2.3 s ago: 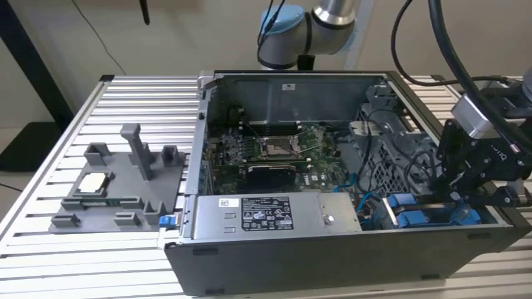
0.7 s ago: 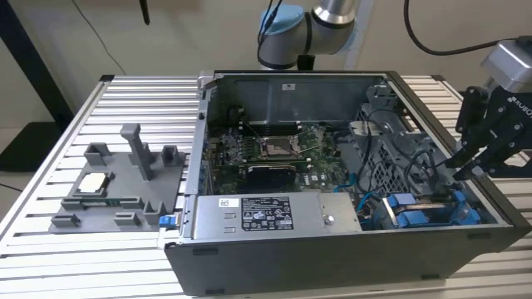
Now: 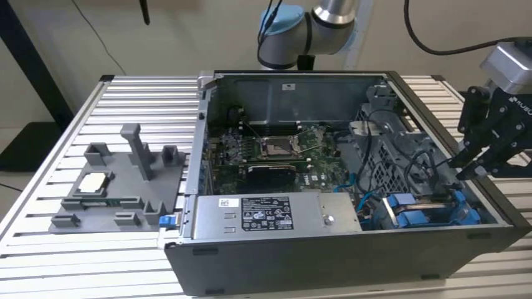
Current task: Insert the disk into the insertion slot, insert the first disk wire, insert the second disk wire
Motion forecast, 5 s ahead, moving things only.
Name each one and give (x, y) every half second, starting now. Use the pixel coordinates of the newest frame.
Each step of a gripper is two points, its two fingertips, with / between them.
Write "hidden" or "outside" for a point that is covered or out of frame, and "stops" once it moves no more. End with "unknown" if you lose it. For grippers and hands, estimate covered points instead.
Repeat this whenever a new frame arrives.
black disk cable: (435, 166) (435, 166) (435, 166) (435, 166) (436, 165) (437, 165) (437, 164) (435, 162) (433, 160) (431, 157) (429, 155)
gripper: (456, 166)/(464, 177) (459, 166)/(467, 177) (457, 163)/(464, 173) (456, 160)/(464, 170) (461, 160)/(470, 169) (466, 159)/(474, 169) (465, 160)/(474, 170) (464, 162)/(472, 171) (465, 164)/(468, 169) (465, 162)/(468, 166) (463, 155)/(465, 159)

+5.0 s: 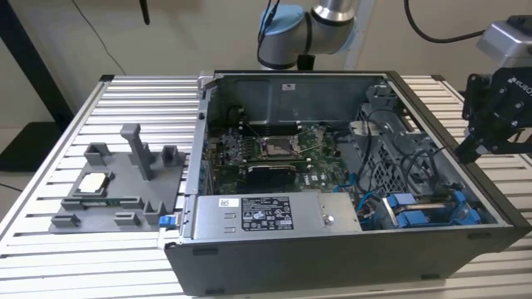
black disk cable: (429, 155) (419, 154) (411, 153) (403, 153) (402, 153) (402, 153) (402, 153) (403, 154) (403, 156) (404, 159) (404, 162)
gripper: (463, 155)/(465, 159) (449, 154)/(452, 158) (434, 155)/(436, 158) (423, 157)/(425, 160) (421, 157)/(424, 161) (421, 157)/(424, 161) (423, 158)/(425, 162) (423, 159)/(426, 162) (425, 161)/(427, 164) (426, 165)/(428, 169) (424, 171)/(427, 174)

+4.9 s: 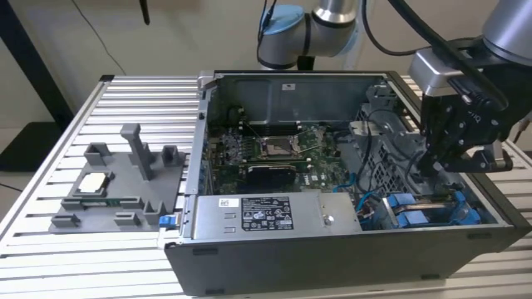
gripper: (425, 170)/(427, 173) (423, 174)/(425, 177) (422, 176)/(425, 180) (425, 180)/(427, 183) (429, 182)/(431, 185) (428, 185)/(430, 188) (428, 187)/(430, 191) stops

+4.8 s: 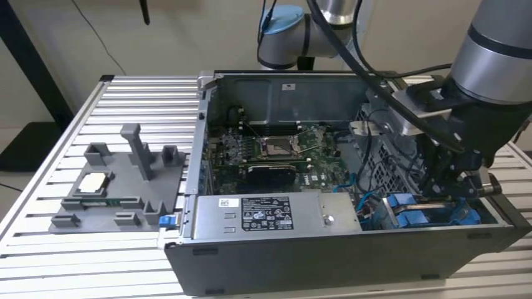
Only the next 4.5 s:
gripper: (428, 190)/(430, 194) (427, 191)/(429, 194) (426, 191)/(428, 194) (425, 192)/(427, 195) (425, 193)/(427, 196) (424, 189)/(429, 197) (428, 184)/(433, 193) (432, 179)/(437, 187) (435, 173)/(441, 181) (438, 169)/(444, 177)

